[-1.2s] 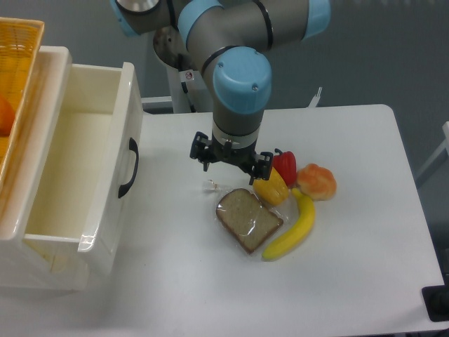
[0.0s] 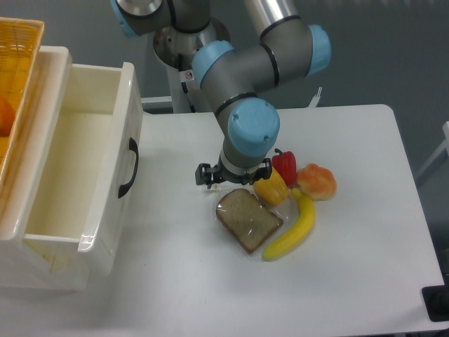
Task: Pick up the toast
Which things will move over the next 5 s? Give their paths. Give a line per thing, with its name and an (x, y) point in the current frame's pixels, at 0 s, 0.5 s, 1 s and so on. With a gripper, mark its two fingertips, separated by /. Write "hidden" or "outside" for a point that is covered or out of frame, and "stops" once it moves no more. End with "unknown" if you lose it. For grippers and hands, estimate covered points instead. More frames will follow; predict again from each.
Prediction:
gripper: (250, 181)/(212, 184) (252, 195)/(216, 203) (251, 206)/(215, 213) (270, 202)/(235, 211) (279, 206)/(245, 216) (282, 207)/(249, 217) (281, 208)/(248, 218) stops

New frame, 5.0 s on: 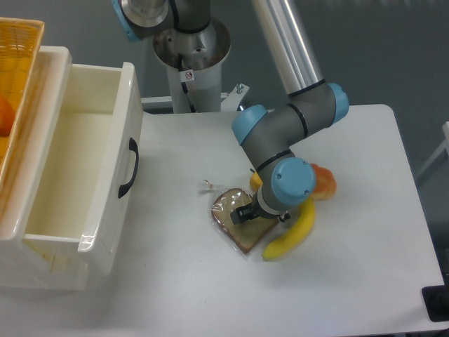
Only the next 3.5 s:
toast slice in clear plastic bag: (243, 219) (244, 219) (242, 219) (239, 220) (236, 221) (230, 220) (222, 206) (220, 192)
gripper: (277, 207)/(245, 218) (276, 208)/(246, 218) (270, 211)/(251, 217) (261, 213)/(256, 215) (259, 213)/(257, 214) (254, 214)/(252, 215) (240, 208)/(238, 208) (245, 191)/(243, 191)

